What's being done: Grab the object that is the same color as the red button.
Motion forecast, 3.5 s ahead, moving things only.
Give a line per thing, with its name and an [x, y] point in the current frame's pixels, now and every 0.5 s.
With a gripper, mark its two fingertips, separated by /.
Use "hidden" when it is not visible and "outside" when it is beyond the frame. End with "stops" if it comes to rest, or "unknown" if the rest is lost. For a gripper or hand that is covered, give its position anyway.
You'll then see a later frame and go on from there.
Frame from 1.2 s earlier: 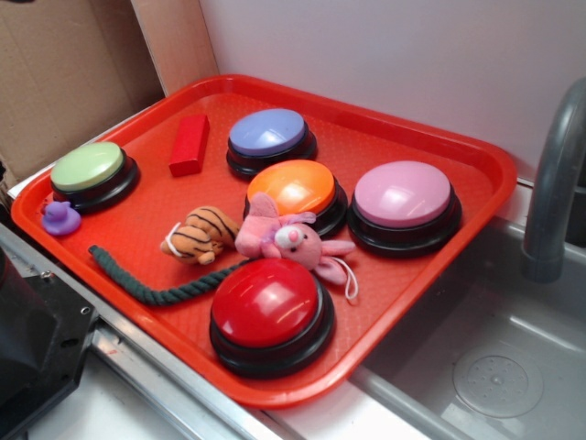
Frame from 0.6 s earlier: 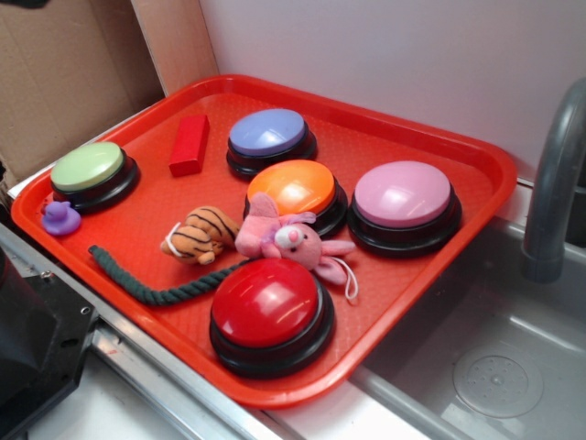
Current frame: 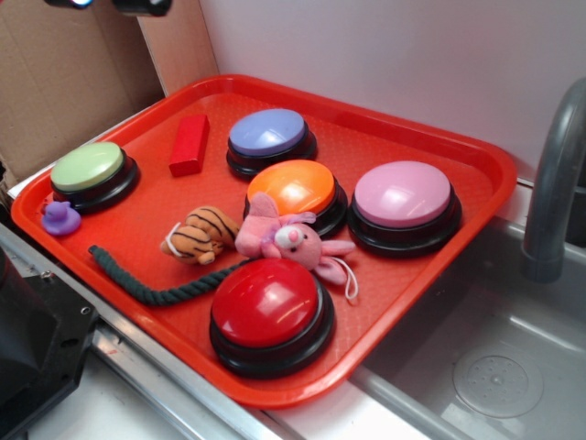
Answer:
red rectangular block: [190, 145] [190, 145] [190, 145] [190, 145] [190, 146] [189, 146] [185, 147] [179, 111]
robot's right gripper: [94, 17]/[156, 22] [140, 46]/[206, 45] [147, 78]/[209, 72] [150, 110]/[207, 104] [160, 136]/[215, 129] [168, 142]/[217, 134] [174, 142]/[213, 135] [169, 99]/[210, 92]

